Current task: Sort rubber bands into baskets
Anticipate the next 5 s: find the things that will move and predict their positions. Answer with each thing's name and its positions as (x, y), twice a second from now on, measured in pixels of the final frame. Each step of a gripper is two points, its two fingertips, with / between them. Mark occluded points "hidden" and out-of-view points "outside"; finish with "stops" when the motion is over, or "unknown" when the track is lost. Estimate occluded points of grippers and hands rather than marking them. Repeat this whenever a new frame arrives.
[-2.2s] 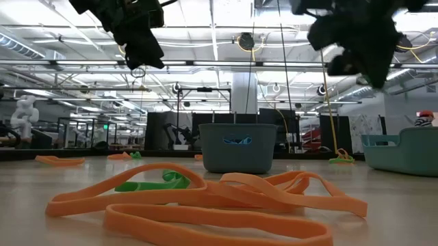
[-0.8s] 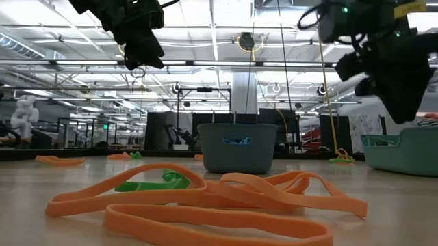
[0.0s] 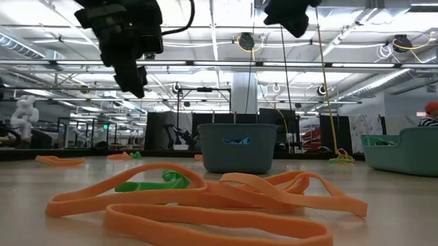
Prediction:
green rubber band: (176, 178) (176, 178) (176, 178) (176, 178) (167, 166) (173, 39) hidden hidden hidden hidden (365, 70)
robot's left gripper: (140, 97)/(136, 86) (144, 115)/(125, 104) (191, 122)/(175, 112) (191, 182)/(176, 184) (158, 168)/(157, 168) (191, 21)/(191, 20) outside outside outside outside (174, 19)/outside
robot's right gripper: (266, 16)/(265, 24) (254, 27)/(253, 38) (316, 12)/(309, 26) outside outside outside/(277, 4) outside outside outside outside (342, 63)/(342, 63)

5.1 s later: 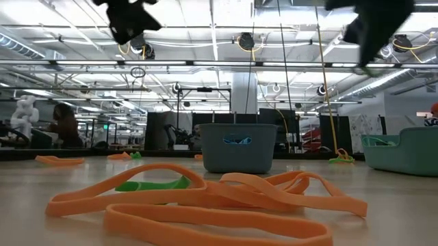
green rubber band: (365, 70) (407, 123) (411, 126) (373, 144) stops
light green rubber band: (342, 161) (342, 161) (342, 161) (342, 161) (342, 161) (342, 161) (342, 161) (342, 161) (346, 148) (355, 116) (367, 96)
robot's left gripper: (158, 29)/(154, 4) (143, 33)/(141, 16) (152, 44)/(148, 30) (163, 45)/(161, 33) (176, 62)/(183, 51) (173, 71)/(180, 60) (170, 74)/(177, 63) (171, 74)/(178, 63) (171, 72)/(177, 61) (173, 71)/(176, 61) (170, 74)/(172, 65)
robot's right gripper: (361, 68)/(361, 68) (405, 119)/(405, 119) (399, 127)/(399, 127) (411, 126)/(410, 128) (353, 100)/(352, 102) (332, 141)/(334, 141) (333, 161)/(336, 159) (339, 166)/(341, 165) (334, 153)/(334, 153) (328, 113)/(328, 113) (360, 92)/(360, 92)

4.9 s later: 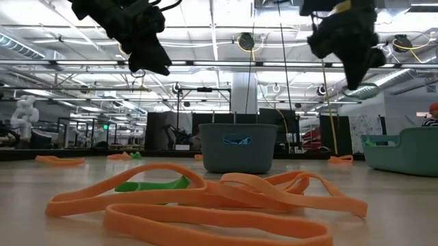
light green rubber band: (361, 91) (392, 118) (401, 132) (397, 138) (393, 143) stops
green rubber band: (136, 156) (136, 156) (136, 156) (136, 156) (136, 156) (136, 156) (136, 156) (151, 127) (176, 78) (202, 29) (211, 18)
robot's left gripper: (169, 74)/(171, 65) (171, 72)/(172, 61) (171, 72)/(173, 61) (169, 74)/(171, 63) (145, 125)/(154, 121) (128, 148)/(138, 148) (131, 157)/(141, 158) (146, 154)/(147, 154) (189, 97)/(189, 97) (212, 21)/(212, 21) (217, 17)/(217, 17)
robot's right gripper: (354, 91)/(354, 91) (386, 120)/(387, 120) (414, 136)/(418, 136) (398, 119)/(406, 121) (349, 90)/(356, 94) (347, 90)/(353, 94) (342, 91)/(347, 95) (330, 87)/(336, 92) (264, 52)/(268, 62) (224, 47)/(230, 58) (215, 10)/(218, 39)

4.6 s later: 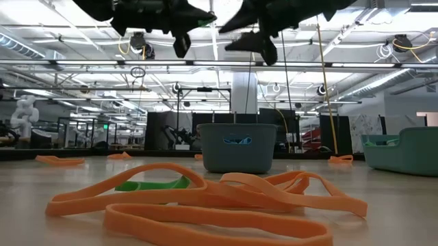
green rubber band: (207, 19) (212, 18) (214, 17) (216, 18) (217, 19) (267, 38) (359, 83) (407, 111) hidden hidden hidden
robot's left gripper: (212, 18)/(212, 18) (217, 16)/(217, 16) (224, 15)/(224, 14) (224, 16)/(224, 15) (223, 26)/(223, 15) (216, 45)/(215, 23) (210, 58)/(211, 39) (210, 58)/(211, 39) (210, 57)/(211, 38) (194, 109)/(203, 98) (198, 146)/(211, 141)
robot's right gripper: (219, 36)/(225, 50) (214, 10)/(218, 39) (212, 5)/(216, 33) (214, 16)/(215, 25) (214, 19)/(214, 19) (243, 33)/(243, 33) (377, 90)/(377, 90) (411, 120)/(412, 121) (415, 120)/(419, 121) (353, 91)/(358, 96) (305, 48)/(309, 56)

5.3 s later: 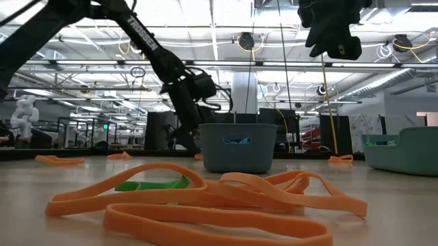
green rubber band: hidden hidden hidden (211, 93) (226, 41) (233, 14) (231, 19) (272, 37) (355, 81) (387, 119) (382, 141)
robot's left gripper: (198, 157)/(212, 153) (193, 158)/(203, 157) (195, 157)/(195, 157) (221, 86)/(221, 86) (240, 6)/(240, 6) (242, 1)/(242, 1) (242, 8)/(242, 2) (228, 21)/(225, 1) (160, 83)/(158, 69) (92, 130)/(89, 124) (71, 145)/(70, 149)
robot's right gripper: (308, 49)/(311, 57) (308, 51)/(310, 59) (307, 51)/(310, 59) (285, 46)/(288, 53) (240, 17)/(246, 37) (228, 0)/(233, 23) (231, 13)/(231, 13) (253, 25)/(253, 25) (365, 89)/(365, 89) (395, 107)/(395, 107) (390, 107)/(391, 110)

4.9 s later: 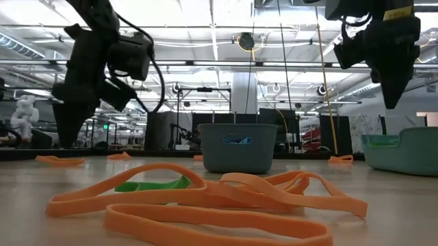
green rubber band: hidden hidden hidden hidden (68, 160) (68, 160) (69, 160) (72, 159) (91, 145) (175, 71) (180, 70)
robot's left gripper: (68, 146)/(65, 148) (62, 159)/(60, 164) (62, 161)/(62, 162) (139, 118)/(139, 118) (92, 130)/(92, 131) (62, 152)/(63, 154) (65, 158)/(66, 161) (58, 165)/(59, 166) (90, 151)/(90, 151) (171, 77)/(171, 77) (181, 74)/(181, 74)
robot's right gripper: (391, 107)/(392, 109) (390, 105)/(392, 111) (369, 74)/(372, 84) (303, 36)/(307, 49) (286, 37)/(289, 50) (287, 59)/(288, 70) (286, 60)/(288, 70) (285, 59)/(287, 69) (284, 58)/(286, 69) (235, 50)/(240, 61) (207, 46)/(215, 65)

